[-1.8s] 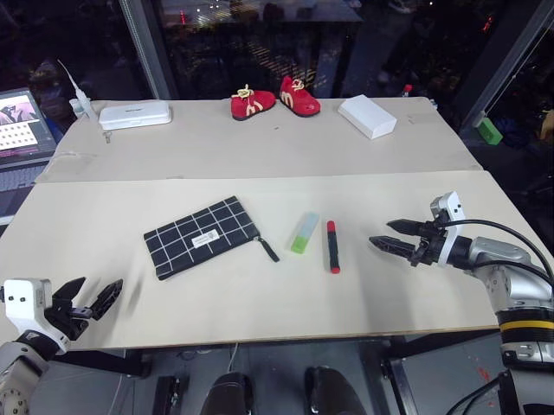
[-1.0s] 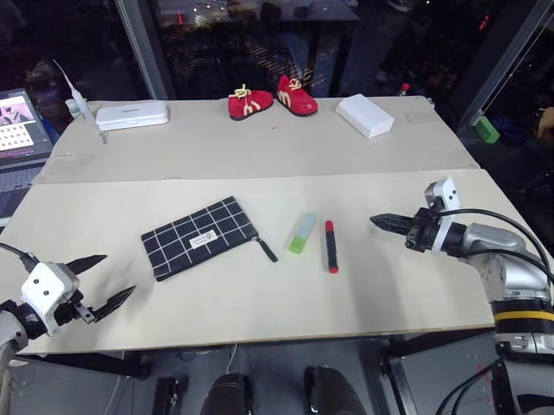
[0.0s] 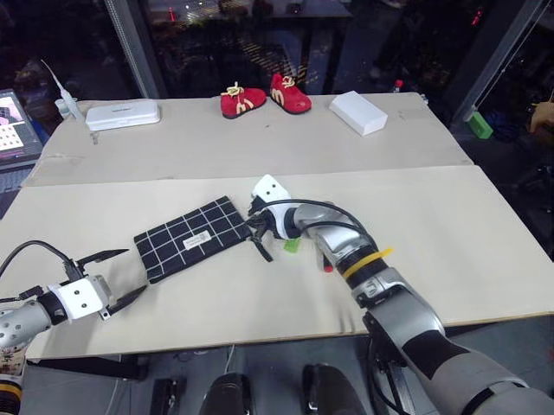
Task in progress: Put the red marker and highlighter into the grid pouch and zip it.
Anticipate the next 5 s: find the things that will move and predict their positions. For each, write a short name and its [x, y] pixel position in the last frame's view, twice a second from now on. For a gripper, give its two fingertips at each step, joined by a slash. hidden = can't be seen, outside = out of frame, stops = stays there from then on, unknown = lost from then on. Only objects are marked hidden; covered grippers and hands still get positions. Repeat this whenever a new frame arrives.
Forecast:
black grid pouch: [199, 238] [199, 238] [199, 238] [200, 237] [200, 234] [200, 224] [206, 217] [212, 209] [214, 211] [216, 210] [221, 209]
left gripper: [130, 249]/[147, 284] [131, 247]/[148, 281] [149, 242]/[162, 278] [170, 247]/[177, 270] [181, 255]/[181, 259] [180, 246]/[183, 250] [186, 237]/[189, 241] [191, 228]/[195, 233] [193, 229]/[196, 233] [195, 229]/[198, 233] [199, 228]/[203, 233]
right gripper: [235, 225]/[235, 228] [229, 227]/[229, 230] [227, 228]/[227, 231] [230, 227]/[230, 231] [232, 227]/[232, 230] [225, 215]/[223, 220] [249, 207]/[240, 216] [274, 199]/[257, 212] [265, 205]/[257, 212] [246, 214]/[244, 217] [227, 225]/[226, 228]

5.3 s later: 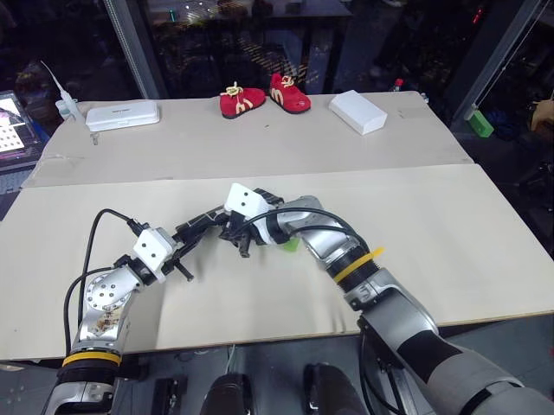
black grid pouch: [229, 212] [228, 210] [230, 211] [231, 210] [232, 212] [230, 210] [241, 214] [244, 217] [242, 214] [244, 219] [243, 222]
red and black marker: hidden [332, 246] [332, 246] [332, 247] [337, 247] [351, 216] [310, 218] [306, 215] [282, 212] [263, 221] hidden
left gripper: [203, 227]/[207, 232] [207, 229]/[211, 233] [208, 232]/[212, 236] [210, 232]/[214, 236] [211, 234]/[215, 239] [211, 233]/[215, 238] [219, 235]/[222, 239] stops
right gripper: [221, 233]/[219, 236] [264, 219]/[254, 239] [341, 208]/[325, 222] [334, 229]/[322, 247] [330, 232]/[322, 248] [348, 213]/[345, 217] [308, 213]/[307, 221] [304, 209]/[303, 219] [277, 207]/[277, 215] [253, 217]/[255, 228] [257, 203]/[255, 230]

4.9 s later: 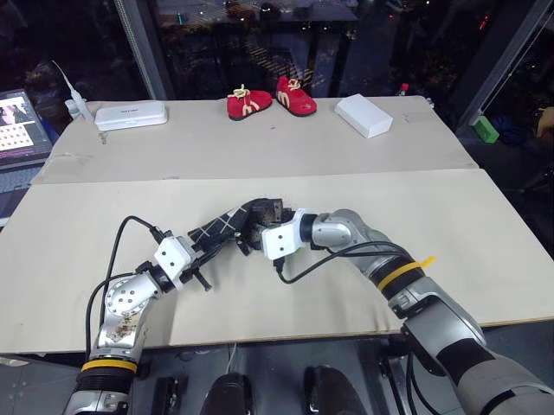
black grid pouch: [241, 222] [248, 221] [248, 220] [248, 218] [247, 214] [250, 211] [252, 216] [256, 218] [258, 218] [261, 220] [265, 225]
red and black marker: hidden [251, 226] [251, 225] [251, 222] [251, 215] [257, 211] [261, 216] hidden [266, 217] hidden hidden
green highlighter: [302, 233] [302, 233] [301, 233] [299, 233] [298, 232] [311, 228] [312, 212] [298, 214] [302, 218] [301, 213] hidden
left gripper: [222, 237]/[226, 241] [222, 237]/[226, 241] [224, 236]/[227, 241] [226, 235]/[230, 240] [225, 227]/[229, 232] [225, 222]/[229, 227] [230, 228]/[234, 233] [236, 234]/[240, 239] [238, 235]/[241, 240] [242, 239]/[245, 244] [245, 245]/[248, 250]
right gripper: [242, 210]/[244, 234] [314, 176]/[300, 214] [316, 214]/[297, 238] [299, 205]/[285, 233] [288, 207]/[282, 230] [300, 212]/[300, 229] [305, 202]/[304, 218] [293, 205]/[290, 221] [297, 209]/[294, 225] [282, 213]/[280, 228] [265, 229]/[263, 245]

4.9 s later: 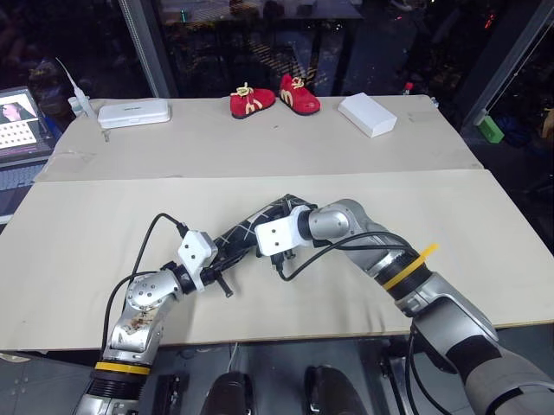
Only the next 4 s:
black grid pouch: [265, 226] [266, 225] [267, 224] [270, 223] [270, 221] [272, 219] [277, 223] [281, 224] [290, 227]
left gripper: [245, 246]/[248, 251] [245, 243]/[248, 249] [245, 241]/[248, 246] [246, 236]/[250, 242] [247, 234]/[250, 239] [249, 235]/[253, 240] [252, 238]/[256, 243] [255, 237]/[258, 243] [261, 236]/[264, 241]
right gripper: [257, 233]/[256, 247] [296, 214]/[292, 237] [336, 195]/[328, 227] [291, 236]/[275, 257] [253, 241]/[247, 250] [268, 233]/[266, 238] [334, 222]/[331, 227] [347, 225]/[337, 234] [387, 235]/[375, 253]

